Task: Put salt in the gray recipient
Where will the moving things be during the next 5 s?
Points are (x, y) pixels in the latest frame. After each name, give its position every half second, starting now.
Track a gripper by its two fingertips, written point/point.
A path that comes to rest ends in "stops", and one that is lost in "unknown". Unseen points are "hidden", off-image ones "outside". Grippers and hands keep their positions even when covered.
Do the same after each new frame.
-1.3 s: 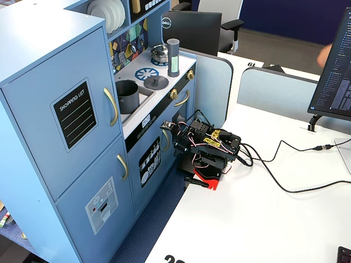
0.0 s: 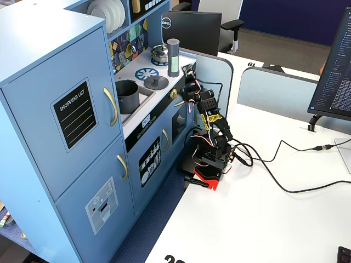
gray salt shaker with green label: (173, 58) (173, 58) (173, 58) (173, 58) (167, 53) (160, 47) (141, 61) (126, 73) (125, 74) stops
black robot gripper: (179, 94)/(183, 92) (173, 83)/(181, 81) (167, 72)/(179, 70) (161, 61)/(177, 59) (156, 52)/(170, 52) (151, 44)/(163, 46) (133, 54)/(139, 64) (119, 63)/(121, 79) (117, 63)/(119, 79) (115, 63)/(117, 80) (114, 60)/(116, 78)

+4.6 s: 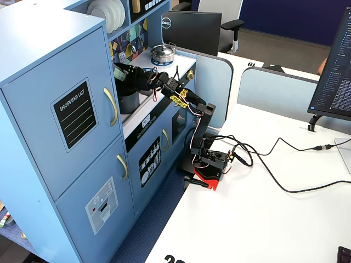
gray salt shaker with green label: (123, 75) (123, 74) (133, 63) (160, 47) (176, 50) (174, 53) (173, 54) (174, 56) stops
black robot gripper: (115, 63)/(116, 80) (114, 60)/(115, 77) (125, 53)/(126, 68) (153, 41)/(162, 49) (167, 48)/(179, 49) (165, 51)/(177, 50) (164, 52)/(176, 52) (165, 54)/(177, 53) (166, 55)/(178, 55) (167, 74)/(177, 76) (169, 106)/(175, 108)

